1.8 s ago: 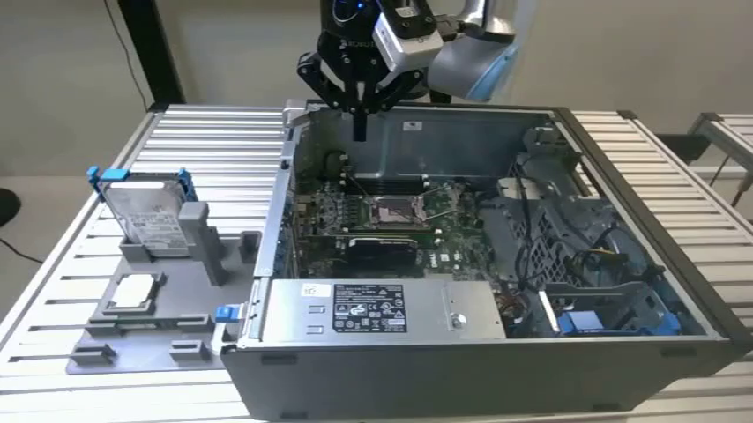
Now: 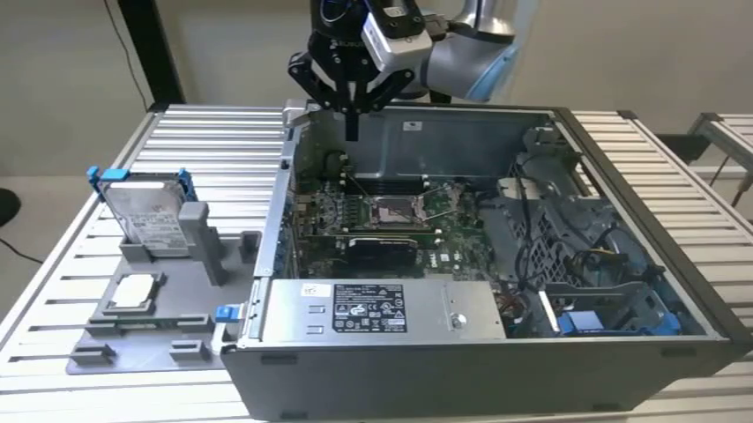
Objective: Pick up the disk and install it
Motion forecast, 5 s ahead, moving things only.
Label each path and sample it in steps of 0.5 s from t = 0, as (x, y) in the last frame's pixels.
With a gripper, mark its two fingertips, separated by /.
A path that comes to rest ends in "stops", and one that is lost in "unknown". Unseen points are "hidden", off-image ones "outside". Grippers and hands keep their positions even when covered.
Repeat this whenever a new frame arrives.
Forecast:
gripper: (355, 135)/(355, 135) (351, 135)/(351, 135) (349, 135)/(349, 135) (346, 135)/(346, 135) (343, 135)/(343, 135) (340, 135)/(340, 135) (337, 135)/(337, 135) (332, 135)/(332, 135) (323, 135)/(323, 135) (309, 134)/(309, 134) (297, 132)/(297, 132)

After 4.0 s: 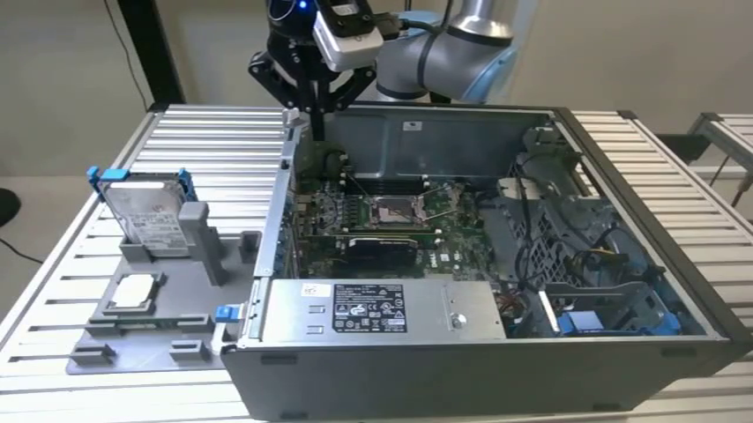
gripper: (323, 135)/(323, 135) (309, 134)/(309, 134) (297, 132)/(297, 132) (287, 131)/(287, 131) (279, 131)/(279, 131) (270, 130)/(270, 130) (263, 130)/(263, 130) (255, 130)/(255, 130) (247, 130)/(247, 130) (239, 129)/(239, 129) (232, 129)/(232, 129)

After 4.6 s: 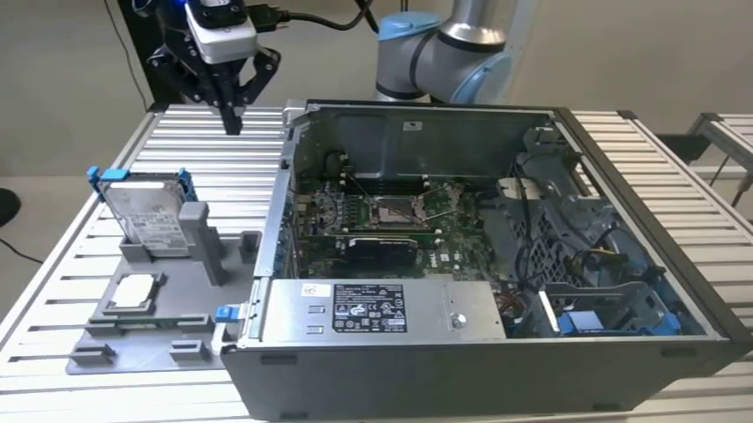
gripper: (238, 129)/(238, 129) (231, 129)/(231, 129) (222, 129)/(222, 129) (214, 129)/(214, 129) (211, 128)/(211, 128) (210, 128)/(210, 128) (202, 128)/(202, 128) (187, 128)/(187, 128) (169, 128)/(169, 128) (149, 128)/(149, 128) (133, 131)/(133, 131)

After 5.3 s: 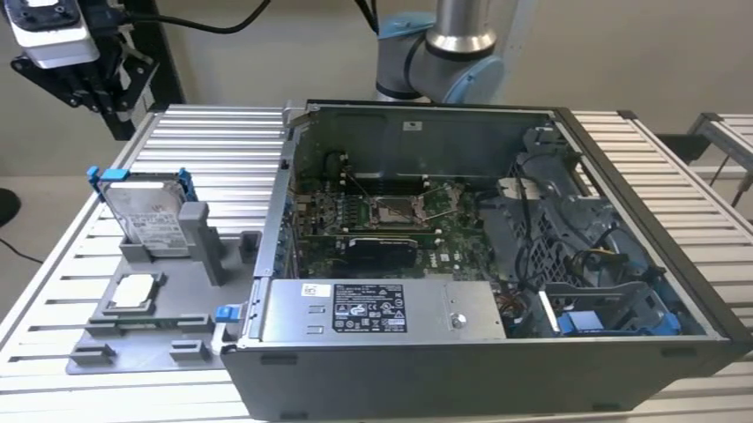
gripper: (128, 134)/(128, 134) (116, 136)/(116, 136) (110, 136)/(110, 136) (105, 136)/(105, 136) (100, 137)/(100, 137) (96, 139)/(96, 139) stops

